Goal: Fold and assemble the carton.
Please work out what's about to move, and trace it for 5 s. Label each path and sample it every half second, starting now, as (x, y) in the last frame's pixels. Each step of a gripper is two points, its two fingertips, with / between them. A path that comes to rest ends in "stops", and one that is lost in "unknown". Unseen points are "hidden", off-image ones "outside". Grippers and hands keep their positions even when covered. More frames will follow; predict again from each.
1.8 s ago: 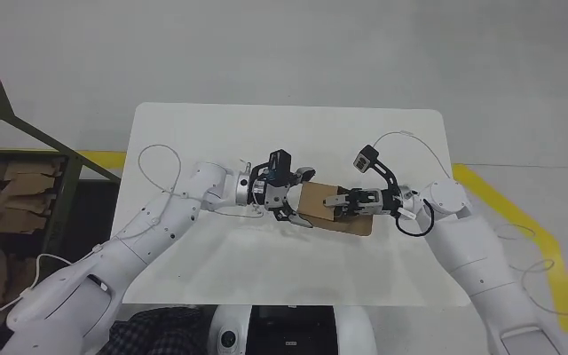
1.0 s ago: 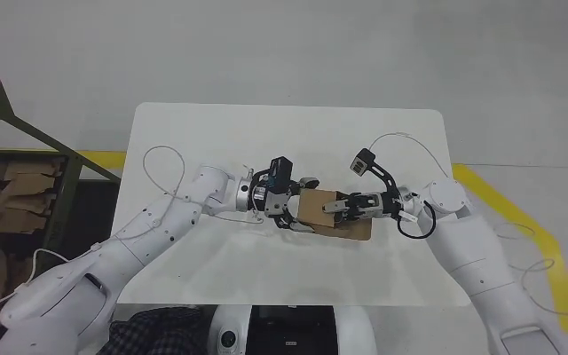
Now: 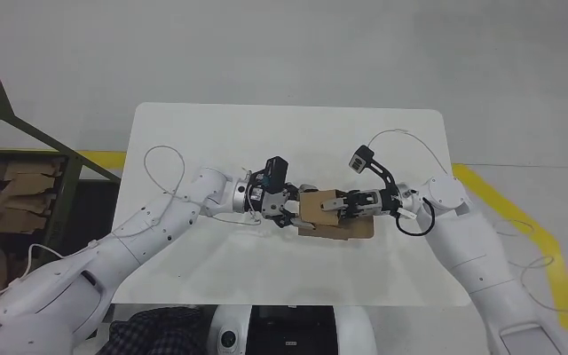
brown cardboard carton: (331, 215) (330, 213) (331, 213) (332, 214) (332, 215) (331, 217) (331, 213) (326, 207) (323, 201) (326, 205) (328, 210)
robot's left gripper: (319, 194)/(314, 228) (316, 193)/(312, 227) (314, 191)/(310, 226) (317, 191)/(312, 227) (319, 191)/(314, 227) (320, 191)/(315, 226) (317, 191)/(312, 226) (311, 187)/(308, 218) (307, 181)/(306, 210) (313, 188)/(310, 218) (313, 190)/(310, 221)
robot's right gripper: (321, 206)/(321, 207) (328, 200)/(324, 207) (339, 200)/(339, 201) (320, 211)/(320, 211) (310, 213)/(310, 213) (304, 215)/(304, 215) (321, 205)/(321, 205) (348, 203)/(348, 203) (343, 228)/(343, 228) (337, 215)/(337, 215) (353, 198)/(353, 198)

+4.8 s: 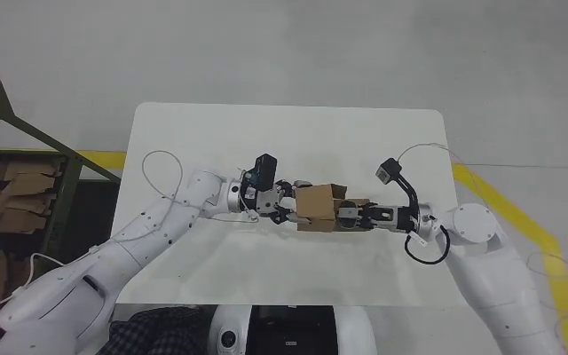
robot's right gripper: (336, 212)/(336, 212) (355, 181)/(355, 181) (336, 198)/(336, 198) (366, 185)/(366, 185) (359, 204)/(359, 204) (348, 209)/(348, 209) (345, 209)/(345, 209) (345, 208)/(345, 208) (342, 211)/(342, 214) stops

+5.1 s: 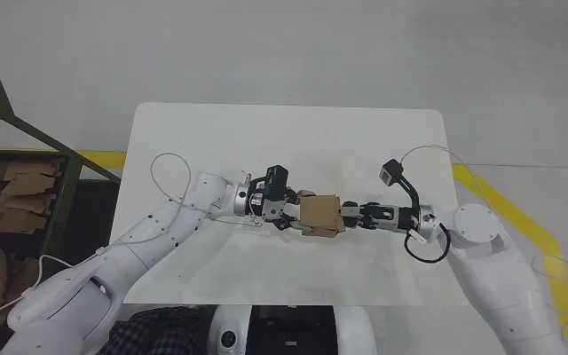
brown cardboard carton: (321, 216) (319, 213) (317, 210) (316, 208) (315, 206) (311, 206) (302, 208) (296, 209) stops
robot's left gripper: (316, 199)/(313, 229) (316, 198)/(313, 228) (313, 193)/(310, 223) (312, 191)/(310, 220) (313, 190)/(311, 220) (307, 189)/(306, 217) (294, 192)/(295, 217) (287, 181)/(287, 230) (266, 166)/(274, 212) (267, 165)/(277, 208) (271, 167)/(280, 210)
robot's right gripper: (339, 211)/(339, 211) (334, 210)/(334, 211) (337, 211)/(337, 213) (337, 215)/(337, 216) (332, 215)/(332, 215) (338, 213)/(338, 214) (338, 215)/(338, 215) (328, 213)/(328, 213) (323, 212)/(323, 212) (320, 214)/(320, 214) (318, 218)/(318, 218)

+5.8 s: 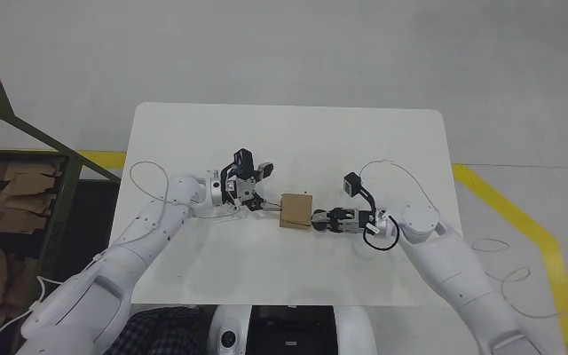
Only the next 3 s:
robot's left gripper: (272, 167)/(280, 210) (268, 163)/(277, 207) (249, 137)/(264, 182) (222, 124)/(243, 167) (182, 117)/(209, 153) (166, 114)/(193, 149) (165, 114)/(193, 149)
robot's right gripper: (310, 218)/(310, 218) (317, 212)/(317, 212) (346, 177)/(346, 177) (407, 122)/(407, 122) (429, 112)/(429, 112) (424, 118)/(433, 125) (422, 119)/(438, 131)

